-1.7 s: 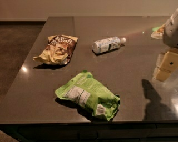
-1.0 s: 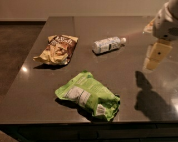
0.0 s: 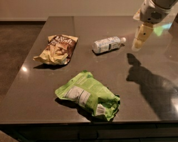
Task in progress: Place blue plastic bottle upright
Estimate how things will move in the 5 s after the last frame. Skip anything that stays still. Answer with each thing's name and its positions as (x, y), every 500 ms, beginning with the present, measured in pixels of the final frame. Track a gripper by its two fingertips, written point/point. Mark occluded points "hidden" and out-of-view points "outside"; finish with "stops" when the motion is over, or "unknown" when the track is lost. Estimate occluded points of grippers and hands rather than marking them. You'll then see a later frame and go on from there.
clear plastic water bottle with white cap: (108, 45) (108, 45) (108, 45) (108, 45) (108, 45) (108, 45) (108, 44) (109, 42) (111, 35) (116, 27) (119, 28)
robot gripper: (135, 50)/(135, 40) (126, 48)/(126, 38) (119, 48)/(118, 38) (113, 49)/(113, 39) (114, 51)/(112, 40) (116, 51)/(113, 40) (115, 49)/(111, 40) (114, 45)/(109, 37) (116, 38)/(109, 30) (123, 29)/(113, 20) (128, 29)/(116, 19)

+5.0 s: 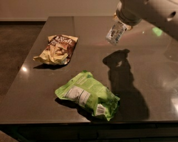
clear plastic water bottle with white cap: (119, 28) (117, 30) (117, 30) (119, 29) (122, 30) (120, 27) (116, 22) (113, 25) (111, 29) (111, 32) (112, 34)
robot gripper: (128, 29)/(116, 19) (125, 29)/(113, 24) (125, 28)/(112, 25) (126, 28)/(113, 25) (127, 27)/(115, 28) (126, 25)/(114, 27) (123, 22)/(110, 24) (120, 24)/(107, 28) (117, 29)/(105, 33) (118, 31)/(105, 35) (118, 33)/(106, 36)

